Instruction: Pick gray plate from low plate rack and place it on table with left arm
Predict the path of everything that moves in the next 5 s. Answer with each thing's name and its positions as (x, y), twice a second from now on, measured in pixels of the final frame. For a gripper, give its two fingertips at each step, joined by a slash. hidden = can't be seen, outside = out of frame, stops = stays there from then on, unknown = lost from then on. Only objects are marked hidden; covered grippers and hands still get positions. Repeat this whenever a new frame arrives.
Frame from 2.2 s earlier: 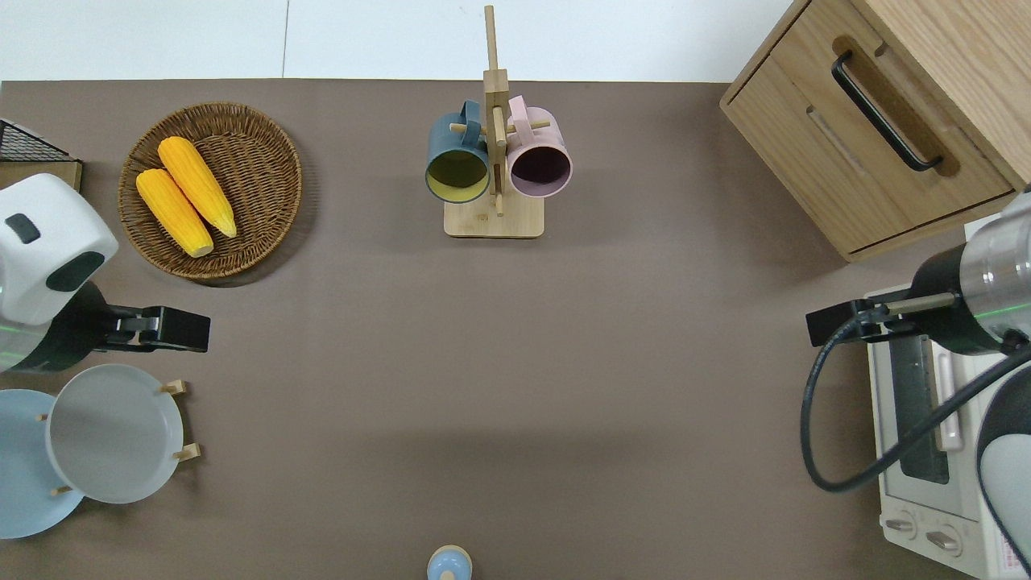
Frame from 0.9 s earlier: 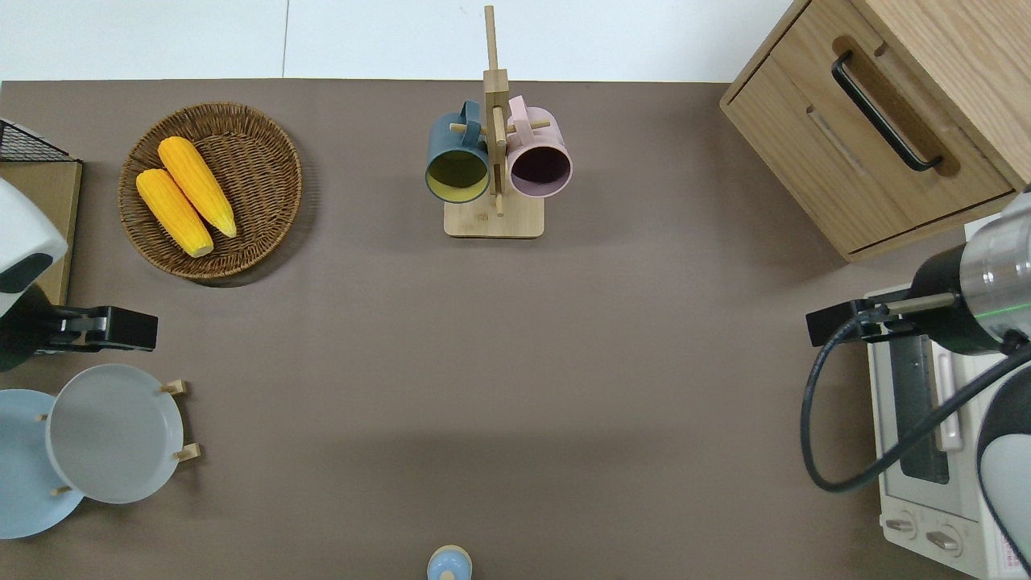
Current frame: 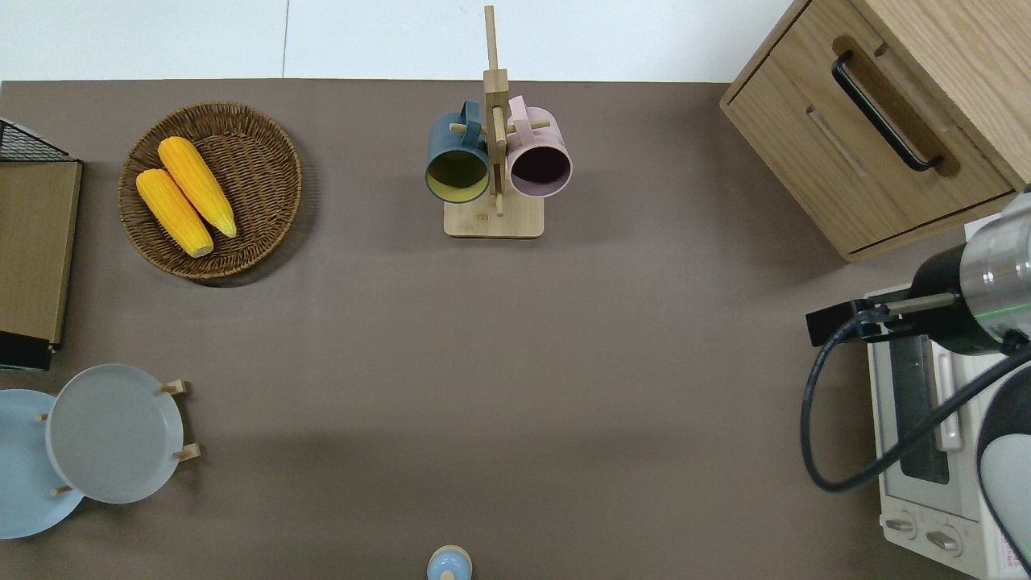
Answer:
gray plate: (116, 433) (116, 433) (116, 433) (116, 433) (116, 433) (116, 433) (116, 433) (117, 432) (97, 434) (71, 436) (101, 425)
left gripper: (47, 351)/(47, 356) (82, 385)/(82, 390) (103, 410)/(102, 415) (106, 425)/(105, 430) (107, 435)/(106, 439) (116, 438)/(114, 441) (108, 438)/(106, 441) (105, 438)/(103, 441) (79, 438)/(78, 441) (48, 435)/(48, 439) (75, 424)/(75, 427)

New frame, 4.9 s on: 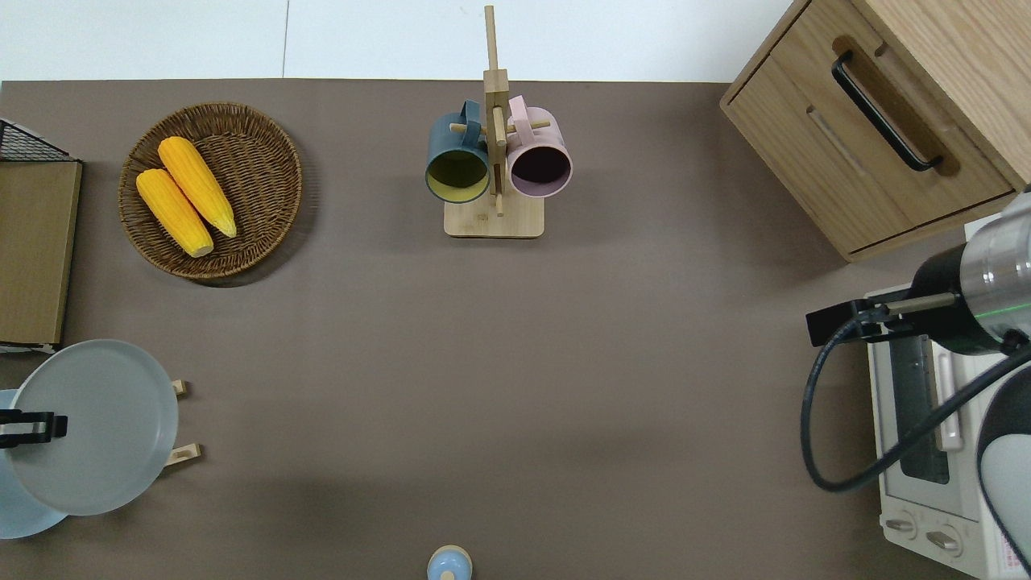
gray plate: (92, 427) (158, 414) (209, 409) (240, 405) (276, 409) (310, 427) (313, 431) (312, 431) (315, 429) (325, 427) (325, 427)
left gripper: (66, 425)/(66, 429) (130, 414)/(129, 418) (181, 409)/(180, 412) (213, 405)/(212, 409) (251, 408)/(249, 411) (288, 424)/(285, 426) (291, 427)/(288, 431) (296, 429)/(289, 432) (292, 418)/(277, 421) (271, 395)/(257, 399) (256, 385)/(243, 388)

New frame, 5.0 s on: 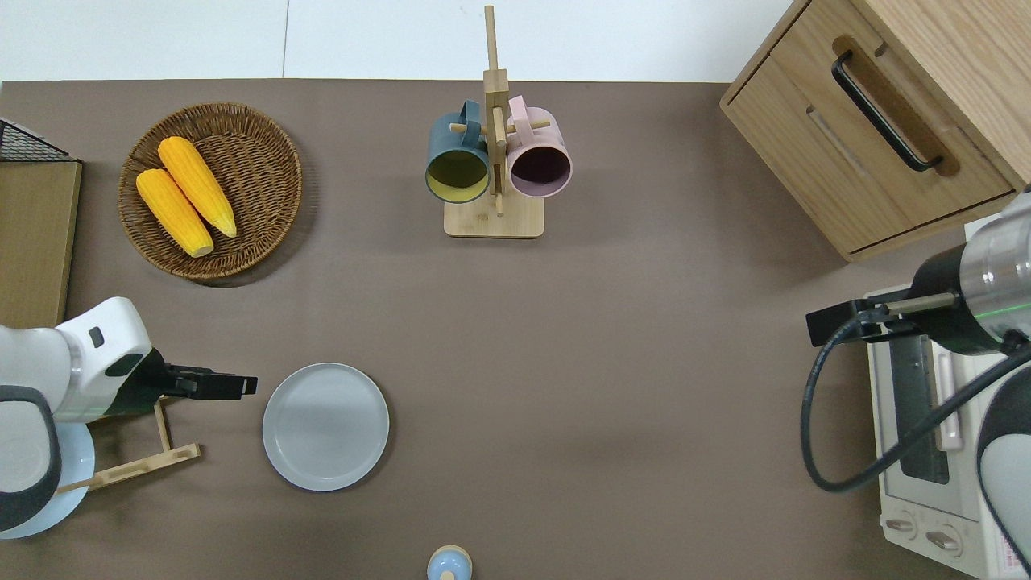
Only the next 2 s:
left gripper: (256, 385)/(243, 388) (169, 335)/(154, 340) (135, 335)/(120, 341) (151, 349)/(144, 357) (154, 349)/(148, 355)

